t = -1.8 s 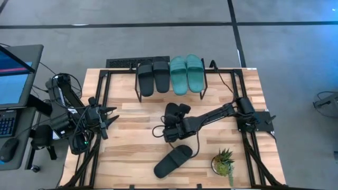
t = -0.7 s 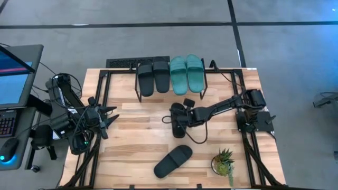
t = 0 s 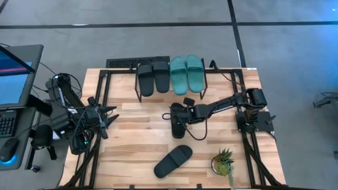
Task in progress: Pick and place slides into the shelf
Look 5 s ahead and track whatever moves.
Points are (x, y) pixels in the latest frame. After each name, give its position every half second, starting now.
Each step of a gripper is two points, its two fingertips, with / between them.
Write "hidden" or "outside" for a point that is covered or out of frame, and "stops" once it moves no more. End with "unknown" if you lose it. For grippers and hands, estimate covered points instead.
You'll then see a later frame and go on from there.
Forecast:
robot's right gripper: (178, 113)/(179, 112) (178, 115)/(179, 113) (177, 118)/(179, 112) (177, 121)/(179, 114) (180, 134)/(180, 131) (181, 139)/(181, 139) (182, 143)/(182, 143) (181, 139)/(181, 139) stops

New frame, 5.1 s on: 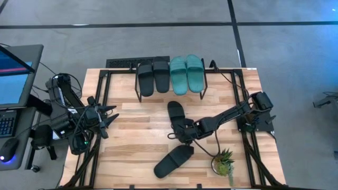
black slide sandal: (177, 120) (177, 120) (177, 117) (176, 111) (176, 104) (176, 100) (176, 97) (176, 96) stops
robot's right gripper: (180, 139)/(180, 139) (179, 141)/(179, 141) (177, 137)/(177, 137) (174, 130)/(174, 130) (172, 123)/(172, 123) (175, 117)/(175, 117) (173, 115)/(173, 115) (172, 115)/(172, 115) (179, 117)/(179, 117) (177, 114)/(177, 114) (175, 113)/(175, 113)

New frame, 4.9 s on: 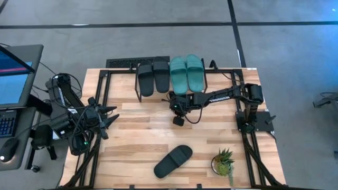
robot's left gripper: (117, 107)/(120, 114) (117, 107)/(120, 114) (117, 108)/(120, 114) (117, 108)/(120, 114) (117, 108)/(120, 114) (117, 108)/(120, 114) (117, 108)/(120, 114) (117, 108)/(120, 114) (117, 108)/(120, 115) (121, 116)/(124, 123) (141, 137)/(142, 144)
robot's right gripper: (175, 113)/(175, 113) (177, 116)/(177, 116) (176, 117)/(176, 117) (176, 114)/(176, 114) (175, 113)/(175, 113) (173, 110)/(173, 110) (173, 108)/(173, 108) (171, 113)/(171, 113) (168, 121)/(168, 119) (175, 117)/(175, 115) (202, 121)/(201, 119)

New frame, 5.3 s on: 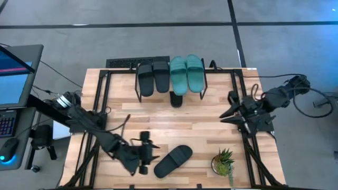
black slide sandal: (173, 161) (173, 161) (173, 161) (174, 160) (174, 150) (172, 140) (164, 129) (166, 122) (166, 118) stops
robot's left gripper: (159, 148)/(159, 156) (173, 155)/(171, 162) (177, 158)/(175, 164) (178, 157)/(177, 160) (181, 147)/(181, 147) (173, 133)/(173, 133) (162, 122)/(162, 122) (164, 115)/(164, 115) (164, 112)/(164, 112) (163, 109)/(163, 110) (163, 112)/(163, 113)
robot's right gripper: (219, 120)/(218, 118) (236, 116)/(235, 114) (238, 112)/(236, 110) stops

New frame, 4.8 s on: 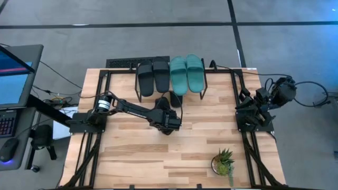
black slide sandal: (165, 116) (164, 117) (164, 117) (163, 117) (163, 116) (164, 113) (164, 108) (164, 104) stops
robot's left gripper: (163, 111)/(163, 111) (163, 112)/(163, 115) (162, 111)/(163, 116) (164, 114)/(165, 119) (162, 109)/(162, 111) (162, 107)/(162, 107) (161, 102)/(161, 102) (162, 98)/(162, 98) (162, 99)/(162, 100) (161, 99)/(162, 103) (164, 111)/(164, 115)

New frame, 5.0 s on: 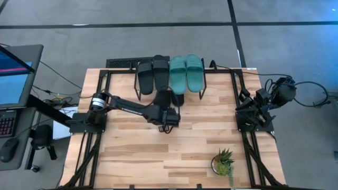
black slide sandal: (164, 104) (164, 104) (164, 104) (164, 104) (164, 104) (164, 104) (163, 99) (163, 94) (163, 90) stops
robot's left gripper: (164, 111)/(164, 115) (166, 117)/(166, 120) (165, 120)/(165, 120) (165, 123)/(165, 123) (162, 127)/(162, 127) (164, 124)/(164, 124) (164, 119)/(164, 119) (164, 111)/(164, 111) (163, 107)/(163, 107) (164, 110)/(164, 110) (163, 111)/(163, 111)

